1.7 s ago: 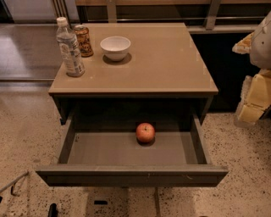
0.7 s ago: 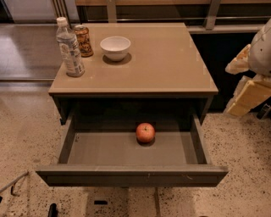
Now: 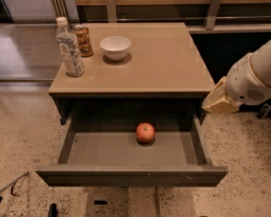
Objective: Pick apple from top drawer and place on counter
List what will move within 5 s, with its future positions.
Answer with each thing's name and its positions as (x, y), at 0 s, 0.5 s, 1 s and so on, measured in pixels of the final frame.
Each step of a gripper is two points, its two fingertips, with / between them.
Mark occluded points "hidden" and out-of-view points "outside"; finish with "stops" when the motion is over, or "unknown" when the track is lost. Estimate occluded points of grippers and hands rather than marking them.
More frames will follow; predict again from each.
robot gripper with yellow fingers: (203, 108)/(205, 103) (192, 113)/(194, 109) (186, 119)/(187, 115) (177, 125)/(179, 121) (162, 129)/(164, 126) (155, 133)/(157, 129) (154, 136)/(155, 132) (150, 141)/(156, 129) (146, 150)/(158, 121) (142, 148)/(155, 120) (139, 146)/(152, 120)

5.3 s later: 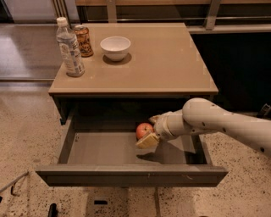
red apple: (145, 133) (145, 133) (145, 133) (145, 133) (145, 133) (146, 132) (147, 130) (146, 121) (144, 114) (143, 106) (143, 86)
robot gripper with yellow fingers: (137, 145)/(149, 119) (137, 150)/(152, 116) (137, 150)/(154, 116) (137, 149)/(152, 118) (138, 142)/(147, 124) (139, 142)/(147, 123) (141, 140)/(147, 121) (141, 133)/(147, 113) (140, 126)/(146, 105) (138, 117)/(145, 97) (137, 97)/(145, 78)

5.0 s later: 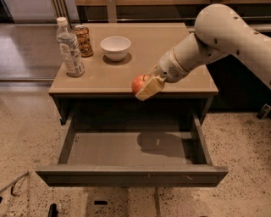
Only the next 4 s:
red apple: (143, 86) (141, 77) (141, 74) (142, 72) stops
robot gripper with yellow fingers: (137, 97)/(145, 78) (136, 89)/(144, 69) (135, 86)/(143, 66) (137, 83)/(144, 64) (136, 81)/(144, 62) stops

